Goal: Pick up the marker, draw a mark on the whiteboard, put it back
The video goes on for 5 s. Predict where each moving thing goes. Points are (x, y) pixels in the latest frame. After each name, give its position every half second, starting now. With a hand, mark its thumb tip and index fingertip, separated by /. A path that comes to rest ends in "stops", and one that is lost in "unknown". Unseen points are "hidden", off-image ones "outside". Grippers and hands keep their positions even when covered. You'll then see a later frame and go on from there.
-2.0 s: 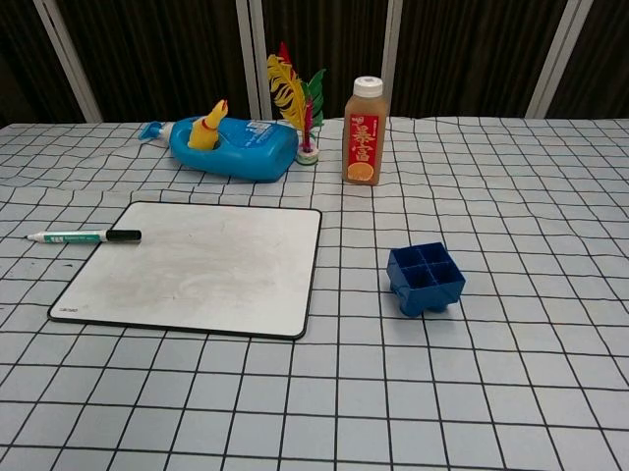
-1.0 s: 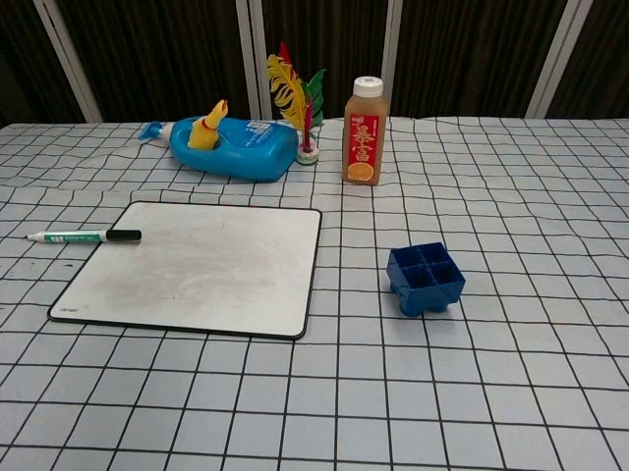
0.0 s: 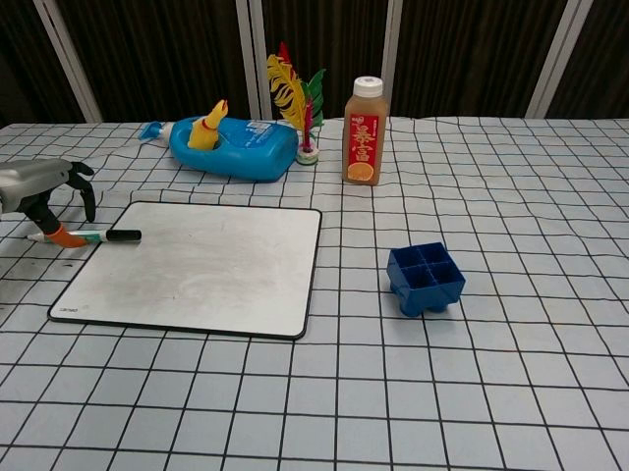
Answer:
green and white marker with black cap: (84, 236) (85, 234) (109, 202) (163, 168) (225, 177) (240, 191) (244, 196) (228, 197) (216, 163) (219, 164) (237, 190)
robot hand with orange thumb: (85, 242)/(90, 219) (96, 241)/(97, 225) (118, 207)/(116, 190) (170, 170)/(163, 153) (231, 180)/(223, 162) (245, 194)/(238, 176) (249, 199)/(241, 181) (234, 200)/(227, 183) (221, 167)/(213, 149) (224, 167)/(216, 150) (243, 193)/(235, 175)

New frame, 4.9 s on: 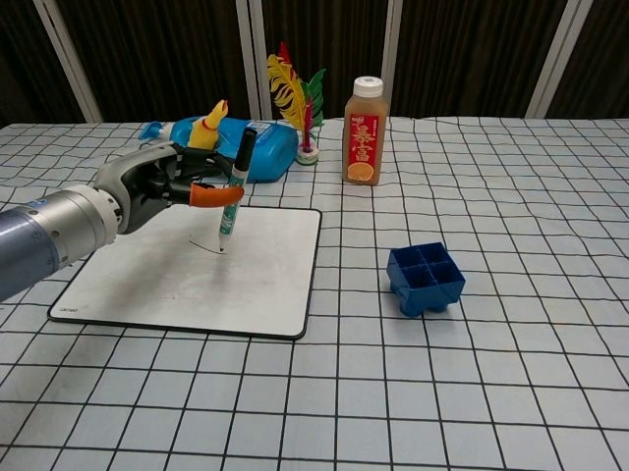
green and white marker with black cap: (236, 189) (242, 192) (246, 197) (246, 196) (237, 202) (211, 205) (183, 145) (140, 165) (61, 211) (73, 240) (75, 256)
robot hand with orange thumb: (242, 192)/(234, 175) (249, 195)/(240, 178) (252, 200)/(244, 183) (253, 198)/(244, 182) (243, 205)/(235, 187) (218, 207)/(212, 189) (188, 149)/(179, 128) (147, 171)/(141, 149) (67, 221)/(68, 200) (73, 243)/(80, 216) (52, 243)/(64, 172)

